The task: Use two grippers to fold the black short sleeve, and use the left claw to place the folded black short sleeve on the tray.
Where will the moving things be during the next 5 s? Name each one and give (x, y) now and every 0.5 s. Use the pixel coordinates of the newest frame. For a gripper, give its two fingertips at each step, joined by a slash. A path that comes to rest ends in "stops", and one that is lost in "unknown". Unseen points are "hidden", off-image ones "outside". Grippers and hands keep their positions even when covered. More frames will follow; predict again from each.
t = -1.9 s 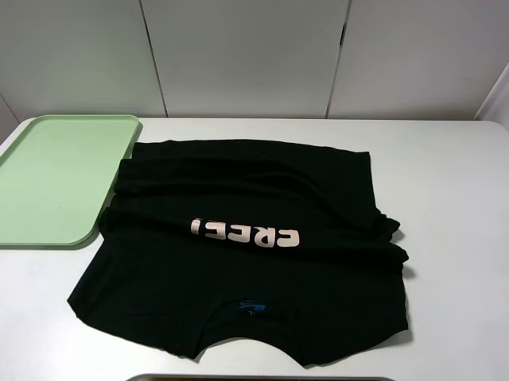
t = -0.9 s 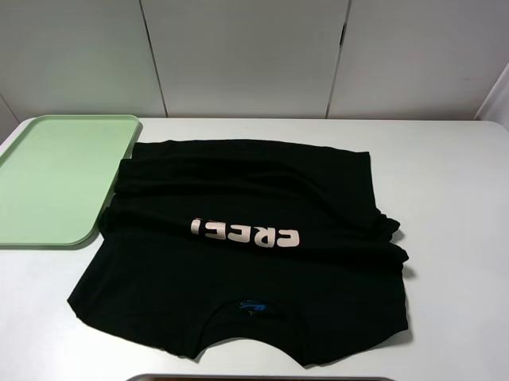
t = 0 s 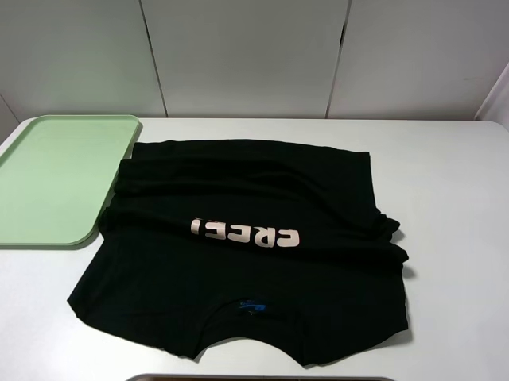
left gripper: outside outside (68, 261)/(59, 181) (98, 253)/(98, 196) (117, 245)/(123, 203) (119, 242)/(126, 203) stops
right gripper: outside outside (410, 250)/(385, 198) (376, 264)/(360, 213) (355, 271)/(345, 222) (352, 270)/(343, 223) (349, 262)/(342, 218) (351, 273)/(345, 231) (368, 291)/(361, 248) (369, 287)/(362, 246) (364, 294)/(359, 252)

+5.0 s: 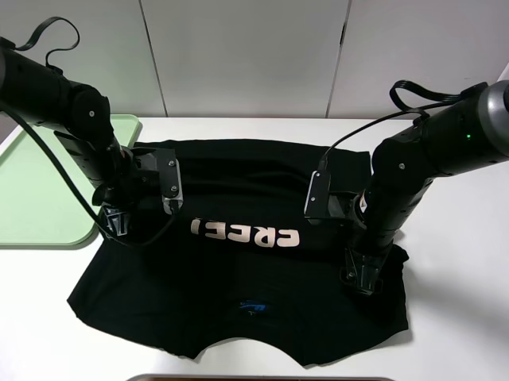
black short-sleeve shirt: (245, 248) (245, 248) (245, 248) (245, 248) (245, 248) (245, 247) (244, 244) (248, 221) (254, 177) (256, 117) (257, 72)
left gripper: (119, 239)/(126, 201) (120, 238)/(126, 201) (120, 240)/(127, 206) (122, 243)/(127, 218) (122, 244)/(126, 229) (120, 244)/(123, 236) (108, 235)/(111, 227) (88, 202)/(93, 194) (64, 149)/(71, 142) (47, 75)/(55, 69) outside
right gripper: (364, 294)/(359, 252) (364, 293)/(358, 253) (363, 291)/(357, 255) (362, 291)/(357, 259) (362, 289)/(359, 271) (363, 286)/(361, 278) (367, 278)/(366, 270) (375, 244)/(373, 236) (383, 186)/(381, 178) (392, 104)/(389, 97) outside

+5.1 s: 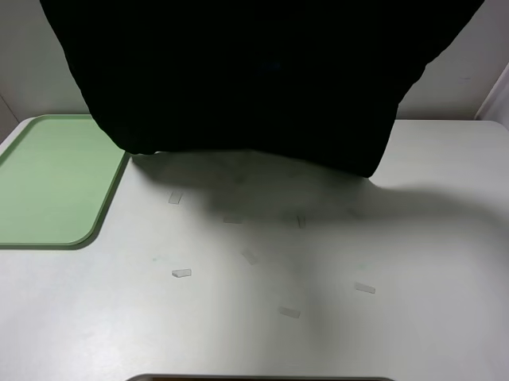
black short-sleeve shirt: (258, 62) (247, 63) (259, 81) (270, 96) (278, 108) (286, 119) (291, 129) (296, 138) (296, 134) (295, 131) (300, 169)
left gripper: outside outside outside outside outside (147, 54)/(151, 51) (165, 78)/(169, 75) (184, 102)/(187, 99) (186, 94)/(190, 91) (185, 83)/(184, 78) (194, 147)/(178, 136)
right gripper: outside outside outside outside outside (417, 37)/(421, 34) (405, 58)/(409, 55) (393, 79)/(397, 76) (395, 73)/(399, 71) (389, 70)/(399, 66) (400, 136)/(431, 121)

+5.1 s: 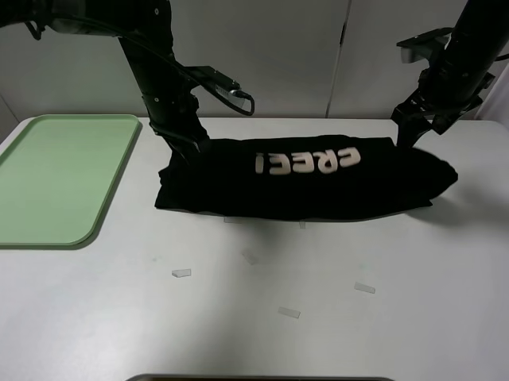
left gripper: (196, 163)/(177, 150) (193, 157)/(159, 133) (177, 123)/(129, 93) outside outside outside outside outside outside outside outside
right gripper: (402, 152)/(439, 134) (408, 143)/(459, 120) (415, 128)/(471, 108) (416, 118)/(479, 107) (425, 132)/(493, 125) (428, 154)/(497, 147) (425, 155)/(494, 148) (423, 154)/(492, 147) (416, 154)/(481, 149) (407, 154)/(461, 152) (397, 154)/(441, 155)

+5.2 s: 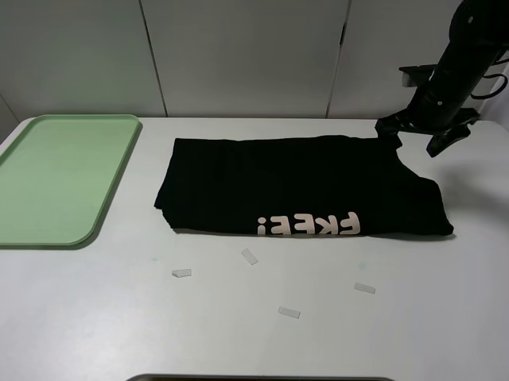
black short-sleeve shirt: (299, 187) (299, 187) (299, 187) (299, 187) (299, 187) (301, 187) (319, 191) (360, 190) (403, 190) (410, 191) (401, 192)
right gripper: (393, 154)/(432, 156) (400, 171)/(435, 177) (403, 180)/(433, 187) (395, 175)/(423, 183) (388, 169)/(408, 178) (392, 172)/(399, 175) (407, 174)/(413, 176) (452, 171)/(457, 173) outside outside outside

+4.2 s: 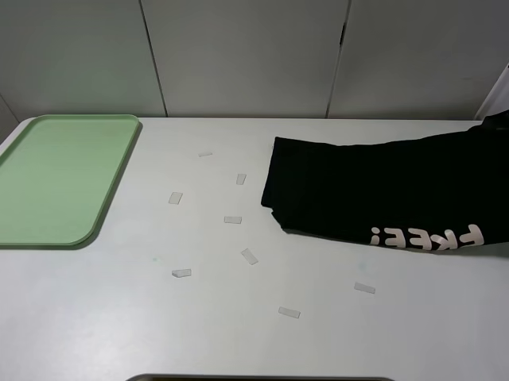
black short-sleeve shirt: (415, 190) (407, 191) (398, 192) (389, 193) (383, 194) (376, 195) (376, 195) stops
right gripper: outside outside outside (441, 169)/(448, 169) (417, 171)/(426, 171) (391, 173)/(403, 173) (407, 153)/(442, 153) (425, 133)/(484, 133) (445, 148)/(507, 151) (448, 163)/(505, 172) (438, 158)/(497, 166)

